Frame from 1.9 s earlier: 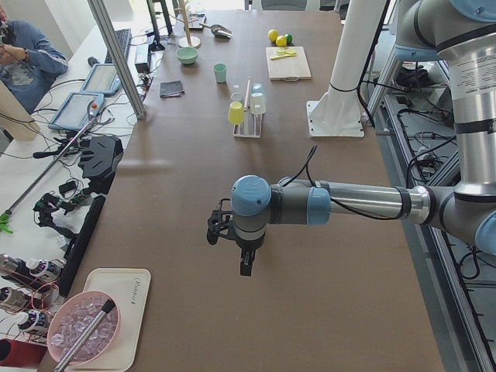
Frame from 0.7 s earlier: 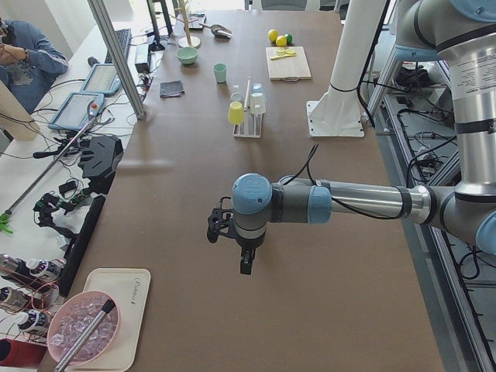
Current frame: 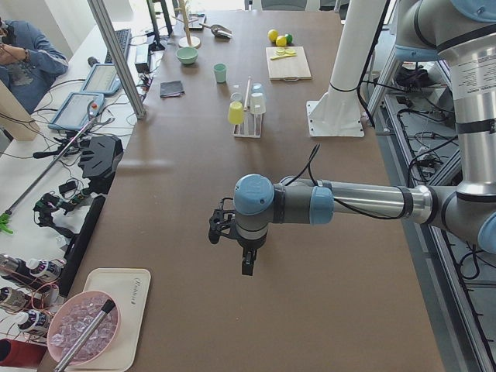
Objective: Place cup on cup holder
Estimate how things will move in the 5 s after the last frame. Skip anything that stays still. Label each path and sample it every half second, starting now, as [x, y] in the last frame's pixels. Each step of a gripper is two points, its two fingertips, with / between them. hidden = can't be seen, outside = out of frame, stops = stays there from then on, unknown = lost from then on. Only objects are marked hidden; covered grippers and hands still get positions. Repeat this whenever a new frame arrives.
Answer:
robot's left gripper: [248, 269]/[253, 241] [247, 268]/[252, 240] [240, 268]/[245, 239] [239, 258]/[243, 231] [239, 237]/[246, 214] [235, 223]/[245, 204] [232, 211]/[245, 195] [228, 208]/[242, 193] [230, 211]/[245, 196] [235, 212]/[250, 197] [241, 213]/[256, 198]
robot's right gripper: [249, 8]/[250, 2] [249, 8]/[250, 2] [249, 8]/[250, 2] [249, 8]/[250, 2] [242, 11]/[242, 5] [231, 19]/[232, 12] [226, 22]/[227, 16] [221, 31]/[221, 24] [207, 43]/[208, 35] [198, 56]/[198, 48] [198, 66]/[196, 58]

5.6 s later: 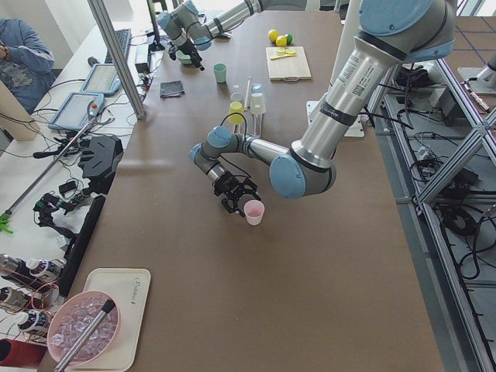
pink cup: [253, 212] [253, 212] [253, 212] [252, 212] [248, 201] [244, 181] [242, 155] [245, 131] [254, 110] [261, 94] [262, 89]
green cup: [220, 73] [220, 73] [220, 73] [220, 73] [220, 73] [219, 71] [217, 67] [212, 61] [203, 53] [196, 47] [195, 47]
robot's left gripper: [246, 217]/[260, 202] [247, 221]/[262, 206] [249, 223]/[264, 209] [252, 223]/[263, 212] [241, 212]/[252, 202] [243, 193]/[252, 183] [240, 165]/[250, 155] [244, 133]/[255, 124] [247, 110]/[258, 102] [258, 103]/[267, 94] [260, 97]/[268, 89]
robot's right gripper: [203, 72]/[201, 64] [210, 80]/[207, 71] [216, 84]/[213, 75] [220, 82]/[216, 74] [222, 83]/[218, 75] [223, 84]/[219, 75] [221, 81]/[218, 74] [214, 72]/[210, 67] [201, 64]/[198, 59] [195, 59]/[192, 54] [190, 58]/[187, 54]

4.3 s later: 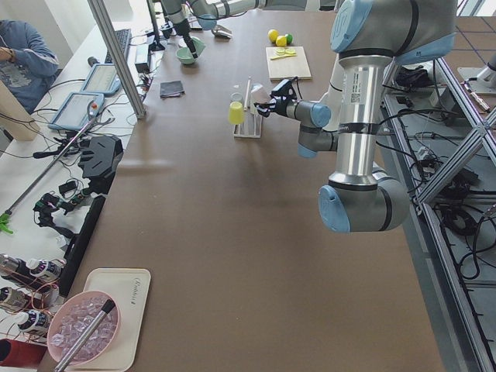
pink cup: [260, 95] [262, 91] [262, 87] [258, 88] [256, 91] [255, 94] [254, 96] [254, 97] [255, 101] [255, 106] [256, 111]
green cup: [197, 47] [195, 47] [194, 48] [199, 50] [210, 58] [221, 65] [227, 71] [231, 76] [232, 79] stops
robot's left gripper: [255, 104]/[264, 96] [260, 99]/[269, 91] [255, 95]/[263, 87] [251, 97]/[259, 88] [248, 100]/[255, 92] [248, 102]/[255, 94] [248, 105]/[255, 97] [248, 106]/[256, 97] [249, 108]/[259, 97] [248, 105]/[258, 92] [244, 110]/[256, 100]
robot's right gripper: [195, 60]/[192, 55] [192, 57]/[189, 53] [189, 59]/[184, 56] [193, 56]/[187, 55] [199, 60]/[191, 60] [215, 65]/[206, 67] [229, 71]/[219, 75] [231, 77]/[221, 80] [230, 81]/[220, 84] stops

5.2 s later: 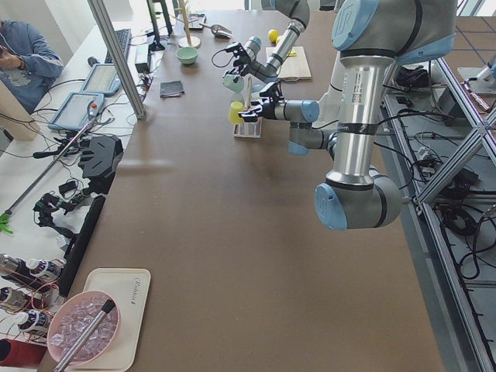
robot's left gripper: [239, 115]/[250, 104] [218, 140]/[229, 127] [209, 182]/[215, 164] [213, 222]/[211, 201] [222, 256]/[221, 229] [227, 270]/[230, 241] [232, 281]/[236, 252] [243, 289]/[243, 259] [243, 295]/[243, 265] stops
robot's right gripper: [232, 84]/[223, 86] [235, 80]/[223, 84] [229, 74]/[216, 77] [201, 63]/[190, 62] [184, 43]/[177, 41] [190, 48]/[189, 43] [210, 49]/[213, 41] [237, 42]/[238, 34] [246, 28]/[244, 19] [247, 10]/[247, 4] [251, 9]/[251, 3]

